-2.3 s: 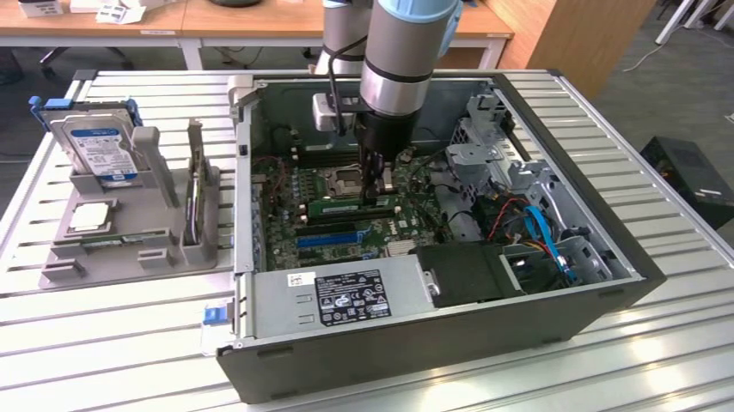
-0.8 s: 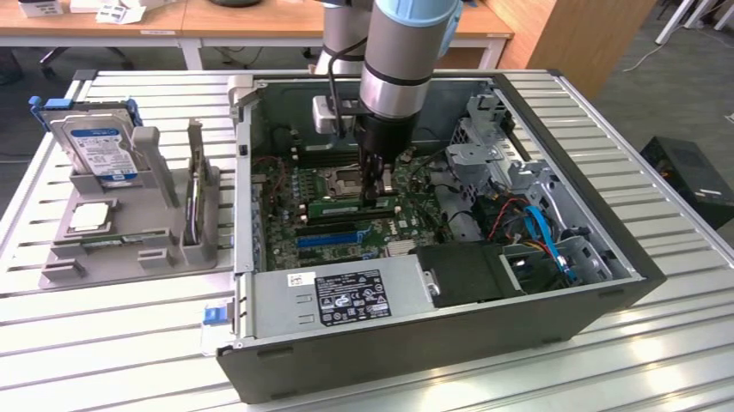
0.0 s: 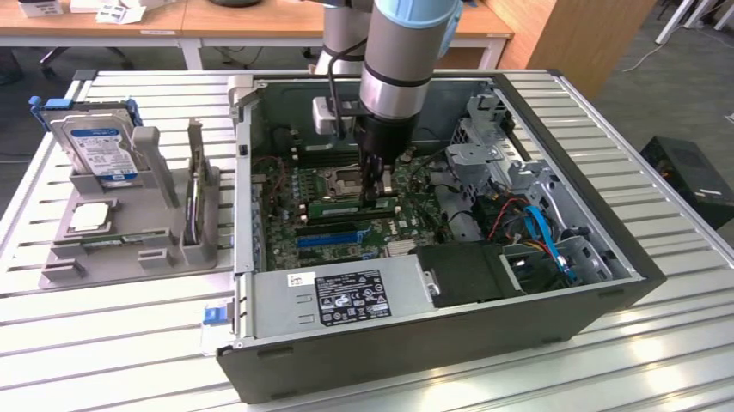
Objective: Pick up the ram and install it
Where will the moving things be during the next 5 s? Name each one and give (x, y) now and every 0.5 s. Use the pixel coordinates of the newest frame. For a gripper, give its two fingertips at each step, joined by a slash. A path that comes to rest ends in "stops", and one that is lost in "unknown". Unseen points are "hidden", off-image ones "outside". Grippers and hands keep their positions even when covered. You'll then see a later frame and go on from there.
black robot gripper: (368, 207)/(367, 201) (368, 208)/(367, 202) (368, 209)/(367, 202) (369, 209)/(367, 202) (369, 210)/(368, 202) (369, 211)/(368, 201) (369, 209)/(368, 200) (370, 204)/(369, 194) (372, 196)/(370, 187) (373, 187)/(372, 177) (375, 178)/(373, 168)

